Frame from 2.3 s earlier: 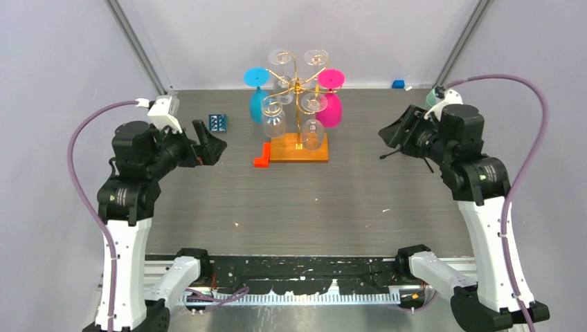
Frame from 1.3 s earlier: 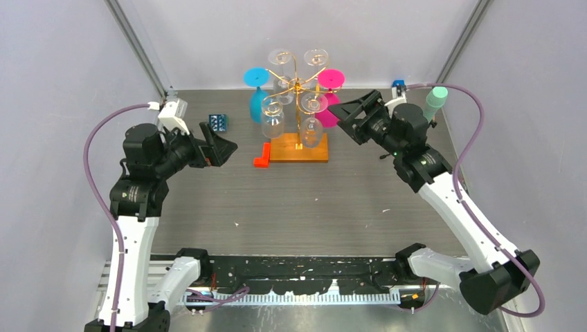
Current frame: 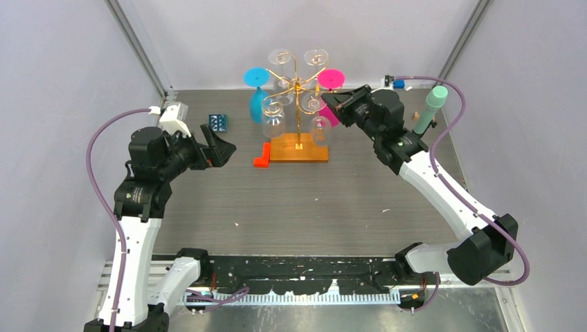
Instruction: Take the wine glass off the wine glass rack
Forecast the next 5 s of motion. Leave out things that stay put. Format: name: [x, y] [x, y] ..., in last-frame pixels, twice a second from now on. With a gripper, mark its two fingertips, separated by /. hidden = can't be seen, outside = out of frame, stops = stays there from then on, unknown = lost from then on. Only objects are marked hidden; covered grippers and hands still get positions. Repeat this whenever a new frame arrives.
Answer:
clear wine glass: [316, 119] [312, 121] [308, 124] [308, 119] [316, 111] [328, 117] [328, 143] [316, 172] [305, 172] [299, 172] [297, 171]
robot's left gripper: [209, 147]/[235, 145] [208, 147]/[233, 145] [207, 148]/[233, 146] [207, 149]/[233, 146] [207, 149]/[233, 147] [208, 149]/[234, 147] [230, 150]/[249, 151] [276, 164]/[288, 177] [300, 155]/[309, 174] [305, 157]/[309, 167] [308, 162]/[308, 163]
robot's right gripper: [324, 97]/[324, 97] [325, 98]/[325, 98] [316, 100]/[316, 100] [312, 93]/[312, 94] [324, 86]/[324, 86] [342, 93]/[342, 93] [341, 122]/[341, 122] [325, 146]/[325, 146] [314, 148]/[314, 148] [309, 146]/[309, 146] [309, 143]/[309, 147]

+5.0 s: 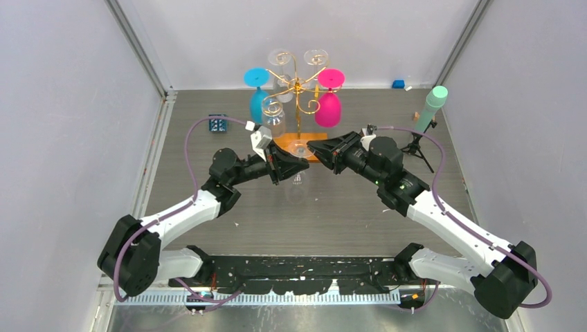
clear wine glass: [297, 172] [280, 160] [257, 147] [248, 142] [245, 137] [244, 135] [245, 136] [255, 145] [316, 160] [384, 178] [405, 192]
robot's left gripper: [308, 162]/[308, 163] [288, 144]/[289, 145] [246, 124]/[247, 124] [241, 121]/[241, 120] [233, 118]/[233, 118] [232, 120]/[232, 116] [228, 130]/[229, 122] [221, 157]/[231, 152] [195, 169]/[217, 173] [221, 164]/[246, 173] [230, 163]/[256, 173]
robot's right gripper: [309, 143]/[309, 146] [325, 133]/[324, 152] [304, 143]/[308, 157] [278, 152]/[279, 159] [268, 144]/[267, 148] [267, 141]/[266, 143] [268, 139]/[267, 140] [268, 142]/[269, 143] [299, 166]/[301, 166] [377, 174]/[380, 174] [396, 189]/[399, 190]

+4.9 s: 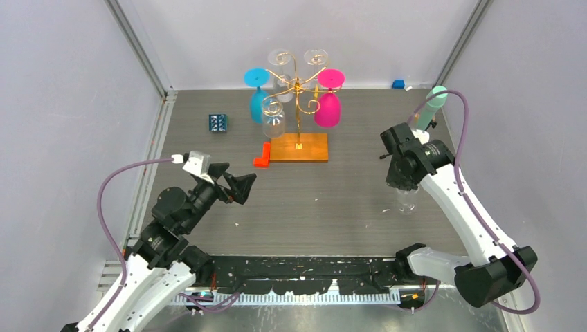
blue wine glass: [259, 96] [259, 96] [259, 96] [259, 96] [259, 96] [259, 96] [259, 96] [251, 90] [253, 87] [261, 81] [256, 91]
robot's left gripper: [230, 163]/[255, 173] [230, 159]/[256, 168] [228, 157]/[256, 159] [225, 145]/[253, 145] [229, 127]/[243, 114] [241, 92]/[251, 79] [249, 78]/[251, 75] [249, 73]/[249, 72] [247, 68]/[247, 68] [256, 62]/[256, 62] [262, 65]/[262, 65]
robot's right gripper: [396, 186]/[399, 186] [396, 187]/[399, 189] [395, 183]/[400, 185] [398, 162]/[416, 171] [380, 150]/[395, 158] [368, 154]/[381, 161] stops

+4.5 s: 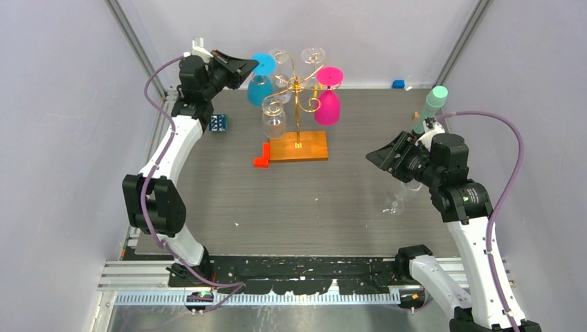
blue wine glass: [261, 81] [256, 91] [251, 102] [259, 113] [278, 125] [294, 134] [294, 128] [299, 133] [308, 134] [320, 135] [336, 155]
robot's left gripper: [256, 62]/[256, 62] [262, 65]/[262, 65] [255, 80]/[255, 80] [232, 103]/[232, 103] [249, 126]/[249, 126] [271, 114]/[271, 113] [264, 110]/[263, 110] [262, 112]/[260, 111] [277, 118]/[260, 108] [259, 128]/[258, 123] [242, 138]/[254, 132]
robot's right gripper: [369, 155]/[381, 163] [367, 155]/[381, 164] [365, 153]/[380, 162] [358, 152]/[371, 161] [346, 147]/[352, 155] [327, 155]/[330, 157] [323, 145]/[322, 147] [326, 142]/[321, 142] [327, 142]/[326, 142] [340, 139]/[340, 139] [336, 163]/[336, 163]

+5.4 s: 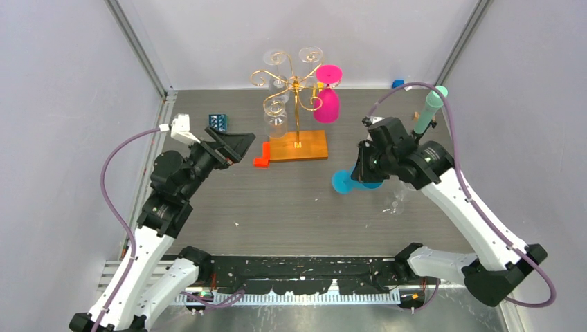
blue wine glass: [360, 176] [370, 186] [371, 192] stops
robot's left gripper: [236, 140]/[252, 134] [235, 144]/[253, 137] [235, 145]/[254, 138] [233, 142]/[252, 134] [249, 135]/[265, 126] [260, 109]/[268, 101] [267, 106]/[269, 103] [272, 106]/[274, 102] [275, 105]/[277, 100] [273, 112]/[276, 107] [278, 109]/[279, 105]
robot's right gripper: [354, 177]/[354, 177] [361, 187]/[361, 186] [361, 192]/[362, 192] [359, 191]/[367, 190] [348, 172]/[365, 171] [334, 170]/[349, 170] stops

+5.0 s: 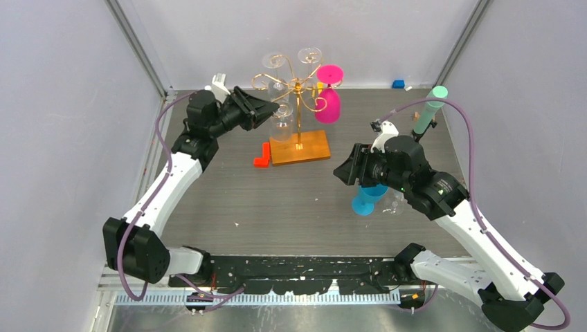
clear wine glass: [282, 120] [283, 118] [281, 119] [277, 116] [273, 107] [272, 109] [276, 108] [282, 109] [289, 111] [292, 117] [293, 130]
robot's left gripper: [277, 109]/[278, 105] [279, 107]/[279, 106] [276, 108]/[276, 107] [272, 108]/[272, 107] [268, 100]/[268, 99] [266, 100]/[267, 99] [269, 98]/[270, 98] [277, 99]/[277, 98] [287, 100]/[288, 99] [290, 103]/[291, 102] [289, 122]/[289, 121]

